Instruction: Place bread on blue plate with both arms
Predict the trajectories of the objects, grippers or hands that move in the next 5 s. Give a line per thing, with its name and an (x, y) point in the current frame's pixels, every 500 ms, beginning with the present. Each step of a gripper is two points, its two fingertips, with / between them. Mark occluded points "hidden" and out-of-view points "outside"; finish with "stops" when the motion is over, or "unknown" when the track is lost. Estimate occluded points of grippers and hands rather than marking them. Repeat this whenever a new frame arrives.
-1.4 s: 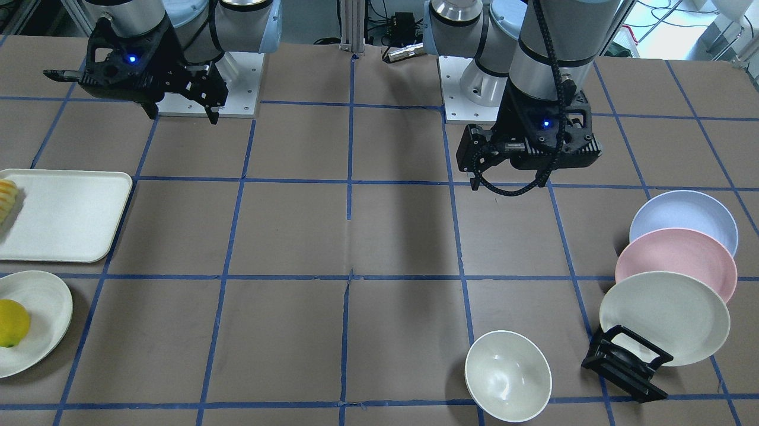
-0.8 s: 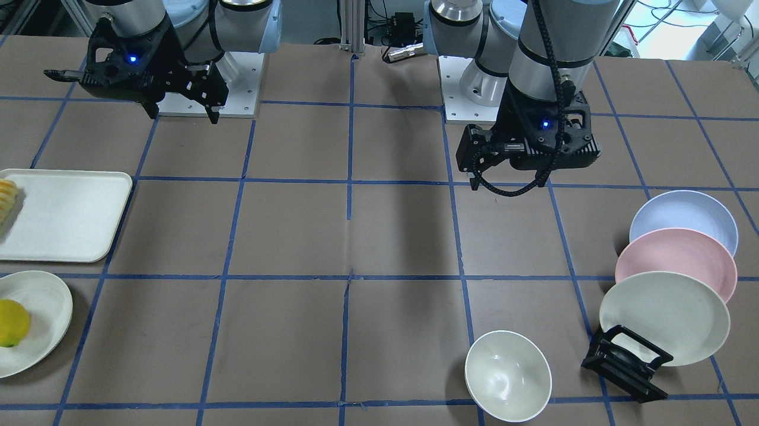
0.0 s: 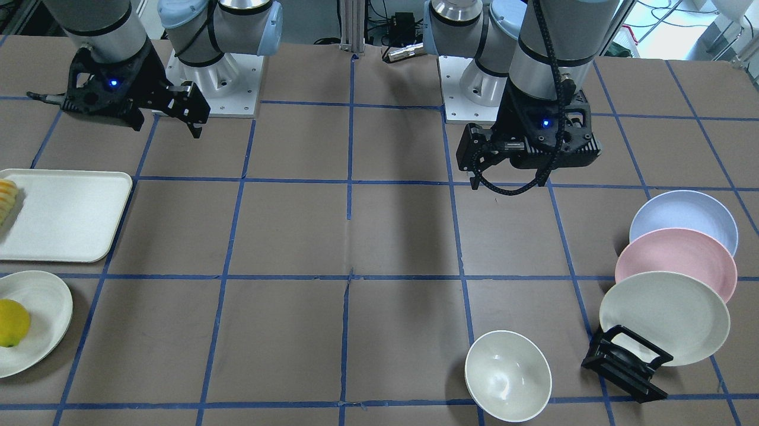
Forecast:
robot's left gripper: (536, 182)/(476, 185) (536, 182)/(476, 185) (536, 182)/(476, 185) (536, 182)/(476, 185) (531, 186)/(473, 187) (527, 189)/(468, 186) (528, 189)/(469, 185) (529, 189)/(470, 185) (553, 180)/(494, 178) (642, 149)/(591, 159) (736, 141)/(707, 166)
robot's right gripper: (195, 134)/(141, 127) (138, 149)/(86, 142) (86, 163)/(32, 162) (35, 177)/outside (2, 189)/outside outside (1, 210)/outside (7, 212)/outside (9, 213)/outside (10, 213)/outside outside

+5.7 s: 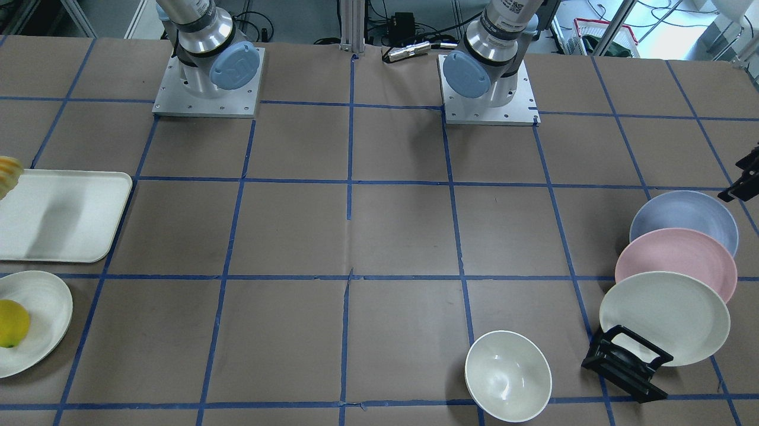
striped yellow bread: (1, 179) (20, 170) (39, 161) (65, 154) (119, 153) (165, 152) (186, 150) (207, 147) (217, 147) (223, 147) (237, 168)
blue plate: (684, 227) (684, 227) (684, 227) (688, 225) (706, 215) (710, 207) (674, 207) (639, 207) (530, 229) (397, 259) (354, 266)
robot's left gripper: (740, 169)/(724, 198) (724, 187)/(710, 215) (714, 200)/(707, 214) (712, 208)/(712, 208) (729, 202)/(729, 202) (758, 163)/(758, 163) outside (701, 174)/(701, 174) (539, 217)/(539, 217) (429, 254)/(429, 254) (393, 262)/(393, 262)
robot's right gripper: outside (7, 181)/(2, 180) (28, 168)/(22, 168) (58, 159)/(52, 158) (96, 164)/(90, 163) (181, 156)/(175, 155) (211, 153)/(205, 152) (214, 153)/(208, 152) (217, 153)/(212, 151) (225, 152)/(219, 152) (232, 168)/(227, 167)

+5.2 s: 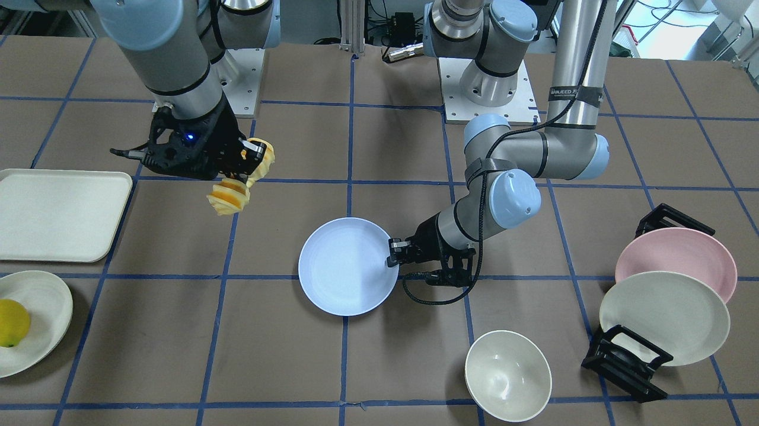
striped yellow bread: (242, 176) (286, 207) (319, 232) (332, 242) (344, 253) stops
robot's left gripper: (391, 262)/(391, 262) (412, 267)/(391, 267) (465, 266)/(422, 268) (494, 217)/(443, 218) (525, 158)/(469, 160) (540, 139)/(482, 143) stops
robot's right gripper: (244, 181)/(239, 180) (294, 219)/(288, 218) (324, 234)/(319, 234) (339, 248)/(334, 248) (348, 254)/(342, 254) (359, 254)/(337, 255) (366, 251)/(322, 253) (292, 233)/(242, 229) (239, 188)/(187, 180) (225, 158)/(171, 149) (224, 154)/(169, 145)

